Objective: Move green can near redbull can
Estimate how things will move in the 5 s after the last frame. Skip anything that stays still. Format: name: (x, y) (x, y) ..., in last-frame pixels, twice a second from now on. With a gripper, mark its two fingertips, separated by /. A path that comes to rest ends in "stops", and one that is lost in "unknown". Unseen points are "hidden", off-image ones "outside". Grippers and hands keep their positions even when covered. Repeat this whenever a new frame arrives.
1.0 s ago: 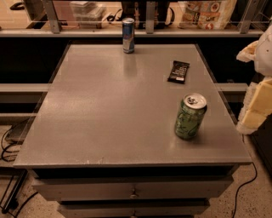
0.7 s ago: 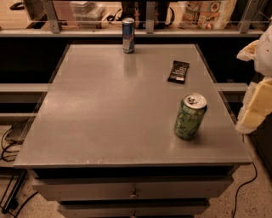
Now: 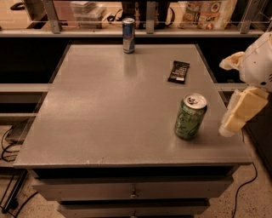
green soda can: (190, 116) (190, 116) (190, 116) (191, 110) (193, 98) (190, 94) (188, 92) (183, 82) (179, 70) (173, 60) (168, 59)
white gripper with yellow fingers: (224, 133)/(221, 65) (206, 137)/(203, 76) (194, 135)/(193, 91) (195, 120)/(195, 98) (197, 107)/(197, 85) (193, 102)/(193, 81) (192, 100)/(193, 80) (187, 91)/(188, 73) (180, 78)/(181, 62) (173, 66)/(175, 53) (168, 65)/(170, 52)

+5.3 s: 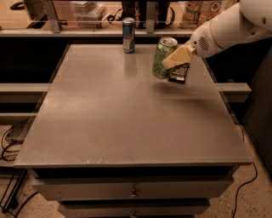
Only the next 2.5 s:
green soda can: (164, 58) (157, 53) (150, 49) (146, 46) (142, 44) (141, 43)
white gripper with yellow fingers: (164, 64)/(166, 52) (156, 58)/(158, 47) (149, 53)/(151, 43) (144, 49)/(146, 40) (140, 47)/(142, 38) (138, 47)/(140, 38)

